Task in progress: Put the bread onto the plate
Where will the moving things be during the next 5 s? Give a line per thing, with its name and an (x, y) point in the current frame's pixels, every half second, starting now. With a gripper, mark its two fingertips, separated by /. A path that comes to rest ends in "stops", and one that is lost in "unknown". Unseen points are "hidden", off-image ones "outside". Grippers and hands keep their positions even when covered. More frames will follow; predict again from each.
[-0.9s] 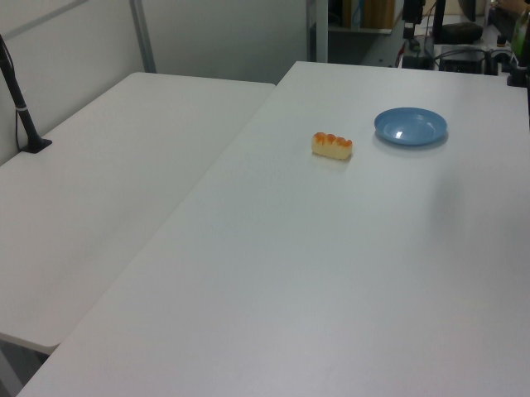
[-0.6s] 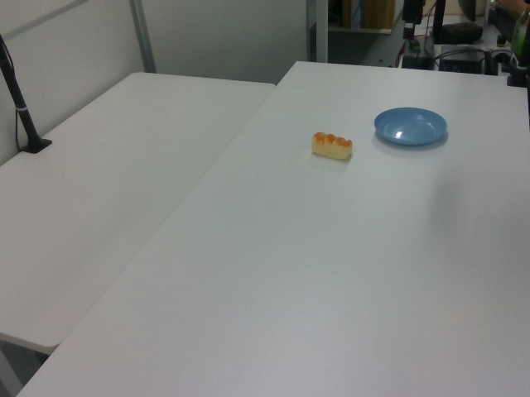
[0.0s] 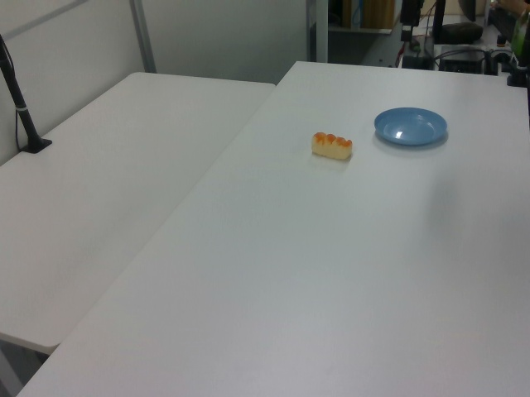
bread roll: (332, 146) (332, 146) (332, 146) (332, 146) (333, 144) (354, 123) (386, 109) (406, 117) (412, 123) stops
gripper: (413, 27)/(406, 41) (409, 31)/(403, 45) (389, 61)/(382, 79) (348, 112)/(332, 129) (344, 134)/(330, 152) (345, 128)/(341, 133) (393, 103)/(392, 107) (414, 112)/(413, 117) (415, 108)/(413, 121) (419, 91)/(412, 109) (427, 38)/(410, 46)

